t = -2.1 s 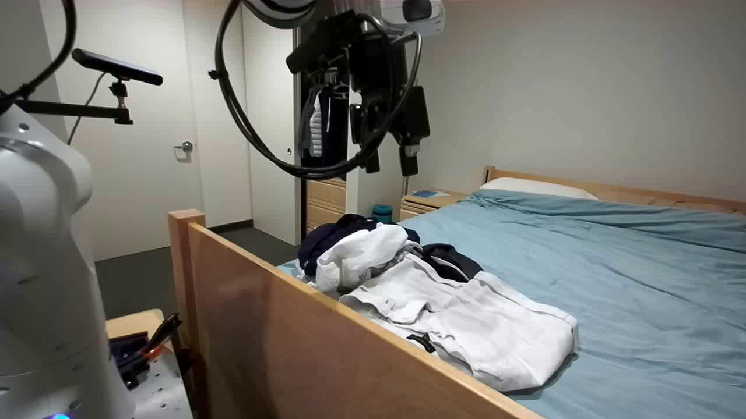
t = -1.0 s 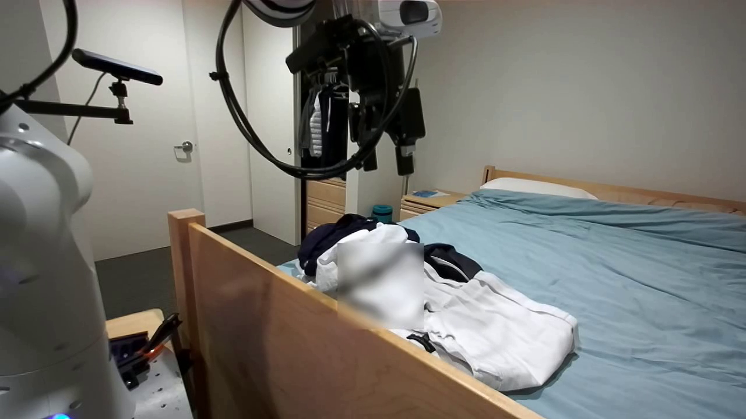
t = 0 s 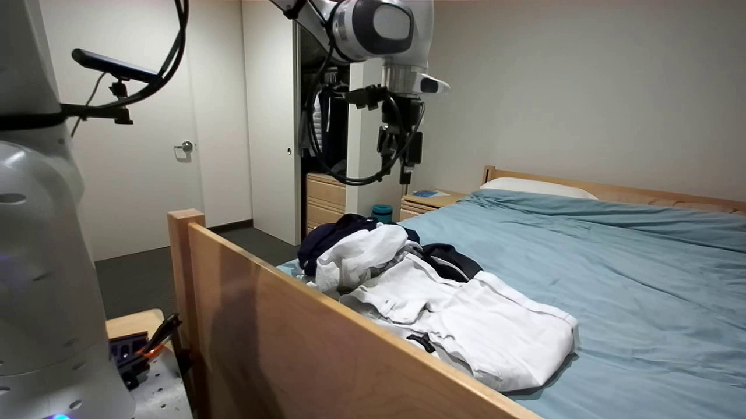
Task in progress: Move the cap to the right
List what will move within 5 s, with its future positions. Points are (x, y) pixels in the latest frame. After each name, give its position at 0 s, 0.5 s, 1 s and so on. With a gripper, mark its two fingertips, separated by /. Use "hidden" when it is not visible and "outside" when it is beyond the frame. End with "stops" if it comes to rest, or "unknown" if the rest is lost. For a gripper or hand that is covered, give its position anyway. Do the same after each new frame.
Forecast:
gripper: (404, 184)/(387, 175) (398, 184)/(386, 176) (383, 208)/(385, 198) (381, 206)/(389, 196) (388, 209)/(404, 201) (412, 232)/(436, 226) (404, 243)/(426, 240) (412, 243)/(436, 239) (427, 257)/(451, 253) (437, 267)/(455, 264) (444, 270)/(450, 269)

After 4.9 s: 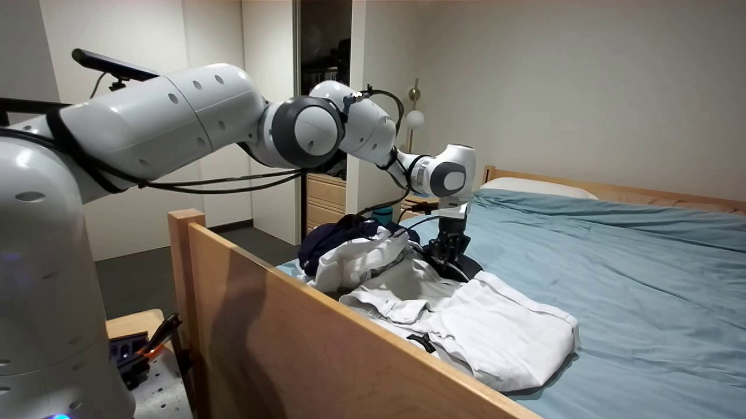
gripper: (443, 270)/(451, 268) (448, 268)/(450, 267) (450, 264)/(452, 263) (478, 263)/(480, 262) (457, 251)/(468, 248) (433, 242)/(455, 236) (443, 245)/(466, 239) (454, 259)/(476, 252) (442, 269)/(461, 264) (436, 272)/(452, 267) (439, 273)/(446, 270)

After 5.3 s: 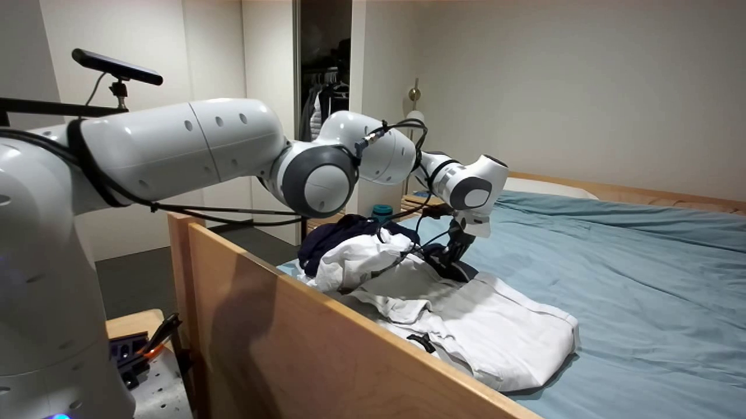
black baseball cap: (448, 263) (456, 254) (465, 245) (482, 260) (474, 274) (443, 286) (425, 285) (419, 275) (404, 259) (392, 255) (393, 262)
gripper: (443, 273)/(445, 272) (446, 270)/(447, 269) (455, 249)/(456, 248) (486, 249)/(487, 248) (492, 270)/(493, 269) (449, 281)/(450, 280) (437, 291)/(438, 291) (432, 278)/(433, 277) (419, 252)/(419, 252) (408, 257)/(409, 257) (411, 266)/(412, 266)

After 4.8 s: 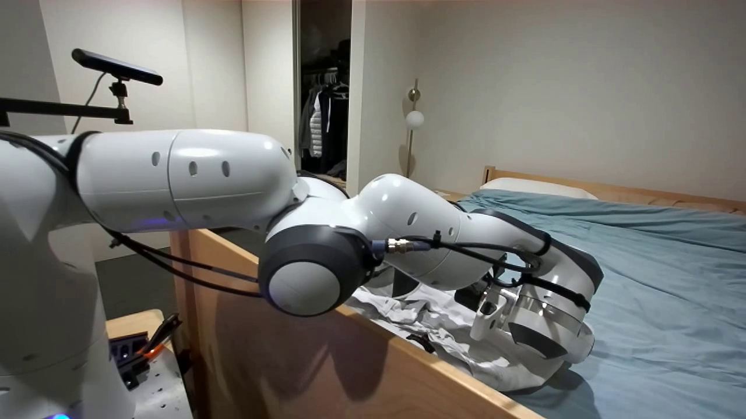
black baseball cap: (390, 261) (399, 263) (421, 270) (445, 285) (455, 290) stops
gripper: (409, 260)/(410, 261) (418, 261)/(419, 262) (432, 266)/(440, 273) (444, 298)/(467, 303) (465, 324)/(491, 316) (487, 330)/(509, 308) (478, 306)/(491, 273) (455, 325)/(458, 291) (475, 392)/(449, 340) (486, 396)/(454, 341) (517, 283)/(480, 256)

